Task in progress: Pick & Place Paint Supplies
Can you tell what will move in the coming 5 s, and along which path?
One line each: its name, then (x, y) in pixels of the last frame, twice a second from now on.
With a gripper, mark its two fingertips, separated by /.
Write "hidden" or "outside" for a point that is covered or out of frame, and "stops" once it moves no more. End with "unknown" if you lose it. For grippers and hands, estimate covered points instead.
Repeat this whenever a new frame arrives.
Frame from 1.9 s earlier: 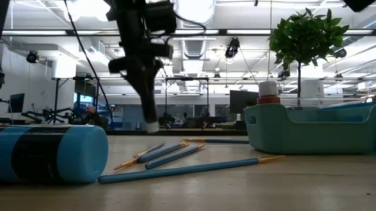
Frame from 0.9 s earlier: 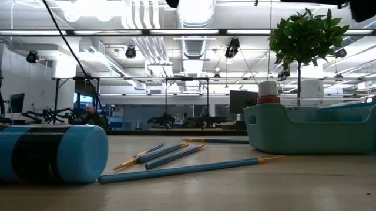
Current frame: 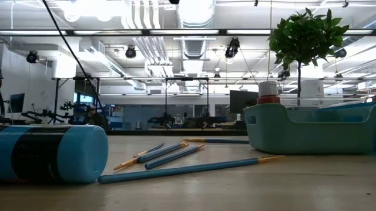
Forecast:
robot's left gripper: outside outside outside outside outside outside outside outside outside outside (163, 17)/(164, 14)

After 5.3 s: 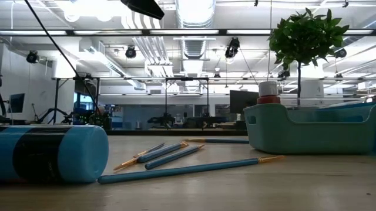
black paint bottle with white cap: hidden hidden hidden hidden hidden hidden (340, 60) (330, 88) (314, 97) (313, 108) (307, 112)
robot's left gripper: (162, 18)/(163, 16) (163, 17)/(164, 16) (164, 16)/(165, 14) (151, 24)/(153, 27) (147, 25)/(148, 29) (146, 26)/(147, 31) (145, 27)/(146, 31) stops
robot's right gripper: outside outside outside outside outside outside (345, 32)/(331, 40) (332, 58)/(319, 64) (316, 68)/(305, 73) (316, 80)/(305, 84) (308, 85)/(298, 89)

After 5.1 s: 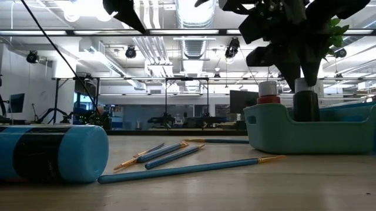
robot's left gripper: (144, 29)/(145, 32) (144, 29)/(145, 32) (144, 30)/(145, 33) (144, 30)/(145, 33) (144, 30)/(145, 33) (143, 31)/(143, 34) (143, 31)/(143, 34) (142, 33)/(141, 35) (139, 35)/(138, 38) stops
robot's right gripper: (309, 87)/(298, 90) (308, 89)/(297, 93) (306, 90)/(295, 93) (309, 89)/(288, 95) (302, 58)/(282, 67) outside/(314, 16) outside outside outside outside outside

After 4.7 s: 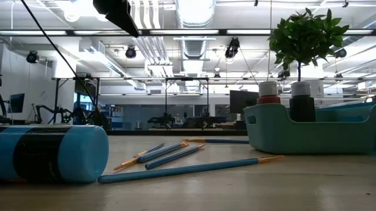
robot's left gripper: (139, 35)/(138, 37) (139, 36)/(137, 37) (139, 36)/(137, 36) (140, 36)/(137, 35) (140, 36)/(135, 34) outside outside outside outside outside outside

